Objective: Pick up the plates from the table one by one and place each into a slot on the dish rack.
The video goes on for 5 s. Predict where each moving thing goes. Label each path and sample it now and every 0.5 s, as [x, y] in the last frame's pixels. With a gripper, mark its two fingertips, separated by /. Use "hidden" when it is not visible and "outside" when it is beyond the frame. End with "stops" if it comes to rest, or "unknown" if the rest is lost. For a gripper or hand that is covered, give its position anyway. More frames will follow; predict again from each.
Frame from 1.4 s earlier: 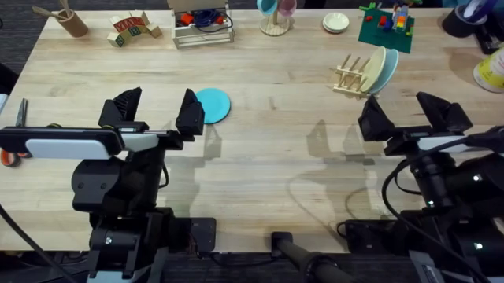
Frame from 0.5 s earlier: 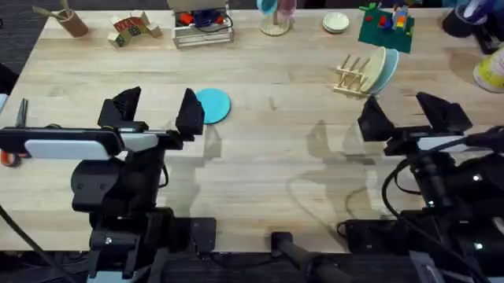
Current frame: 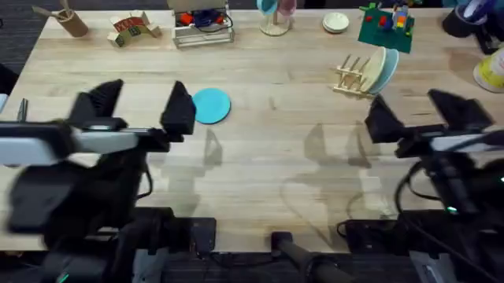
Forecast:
left gripper: [121, 80]/[178, 82] [116, 67]/[173, 67] [111, 54]/[168, 52] [106, 41]/[163, 37] [99, 45]/[158, 40] [70, 42]/[137, 40] [91, 39]/[154, 42] [126, 35]/[180, 38] [135, 54]/[179, 50] [161, 80]/[190, 74] [174, 92]/[196, 86]
right gripper: [377, 95]/[430, 90] [402, 83]/[455, 79] [428, 70]/[479, 68] [453, 58]/[502, 57] [446, 58]/[502, 55] [444, 54]/[502, 52] stops

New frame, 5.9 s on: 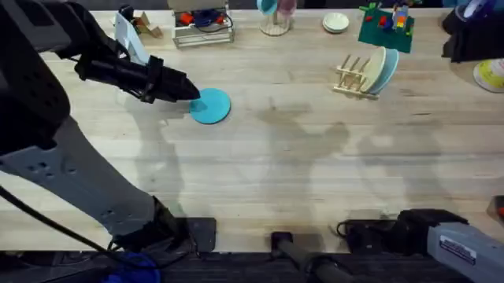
right gripper: [444, 53]/[502, 51] [444, 53]/[502, 51] [444, 53]/[502, 51] [444, 53]/[502, 51] [443, 53]/[500, 52] [410, 50]/[461, 58] [356, 47]/[402, 62] [304, 53]/[348, 65] [269, 65]/[310, 73] [243, 78]/[282, 81] [226, 80]/[261, 86]

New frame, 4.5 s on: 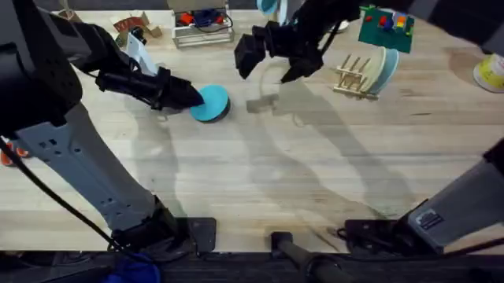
turquoise plate: [209, 103] [209, 103] [209, 103] [209, 103] [209, 103] [211, 104] [214, 105] [218, 106] [241, 96] [277, 79] [313, 61]
left gripper: [187, 108]/[204, 102] [187, 108]/[204, 102] [187, 108]/[204, 102] [187, 108]/[204, 102] [187, 108]/[204, 102] [185, 108]/[202, 103] [181, 108]/[198, 103] [177, 108]/[194, 104] [163, 102]/[184, 98] [142, 93]/[170, 87] [135, 91]/[169, 83]
right gripper: [243, 78]/[282, 81] [226, 80]/[261, 86] [213, 92]/[247, 97] [200, 94]/[234, 102] [194, 95]/[227, 104] [199, 97]/[226, 105] [208, 101]/[226, 105] [218, 105]/[226, 105] [241, 96]/[246, 95] [275, 80]/[280, 79] [308, 64]/[314, 61]

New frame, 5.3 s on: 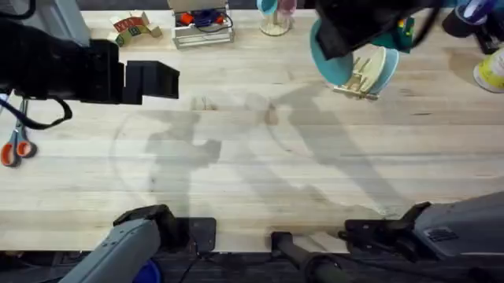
turquoise plate: [332, 51] [381, 36] [439, 38] [469, 41] [459, 43] [451, 46] [442, 49] [429, 46] [416, 42] [399, 42] [395, 45]
right gripper: [327, 55]/[332, 50] [381, 37]/[386, 33] [436, 41]/[441, 40] [470, 45]/[476, 47] [458, 48]/[464, 50] [451, 50]/[456, 51] [440, 51]/[446, 53] [427, 44]/[433, 46] [414, 38]/[420, 41] [397, 39]/[403, 42] [395, 40]/[401, 42]

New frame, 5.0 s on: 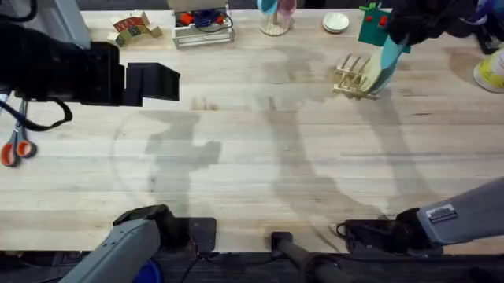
turquoise plate: [395, 45] [380, 51] [374, 57] [372, 58] [368, 61] [367, 67] [366, 70] stops
right gripper: [395, 40]/[401, 42] [380, 47]/[387, 50] [374, 54]/[380, 57] [372, 55]/[378, 58] [368, 58]/[374, 61] [366, 64]/[374, 65] [365, 65]/[378, 66] [368, 58]/[384, 59] [372, 51]/[390, 52] [377, 44]/[398, 43] [393, 34]/[410, 27]

